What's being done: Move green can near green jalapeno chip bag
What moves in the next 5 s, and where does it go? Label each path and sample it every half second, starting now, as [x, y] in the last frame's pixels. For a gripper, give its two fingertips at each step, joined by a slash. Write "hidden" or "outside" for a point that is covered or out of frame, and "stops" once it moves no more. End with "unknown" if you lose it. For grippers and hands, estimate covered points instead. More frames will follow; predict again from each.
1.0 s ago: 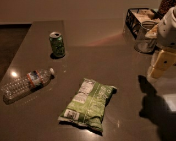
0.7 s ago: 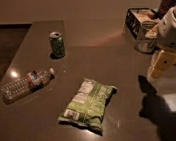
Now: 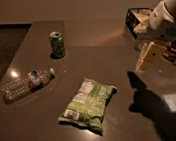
green soda can: [57, 45] [57, 45] [57, 45] [57, 45] [57, 45] [57, 45] [57, 45] [58, 44] [59, 43] [64, 45] [71, 50]
robot gripper: [139, 72]/[134, 30] [120, 67]/[119, 28] [99, 62]/[102, 28] [79, 57]/[87, 27] [62, 51]/[75, 26] [53, 47]/[66, 26] [49, 47]/[62, 29] [49, 47]/[60, 33] [53, 44]/[60, 37] [58, 46]/[65, 39] [65, 51]/[72, 43]

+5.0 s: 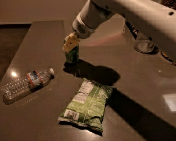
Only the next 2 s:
green soda can: [71, 50] [78, 55] [81, 57] [84, 59] [86, 60]
robot gripper: [65, 51]/[72, 43] [72, 56]/[78, 48] [75, 59]/[82, 49] [77, 60]/[84, 49] [79, 62]/[87, 50]

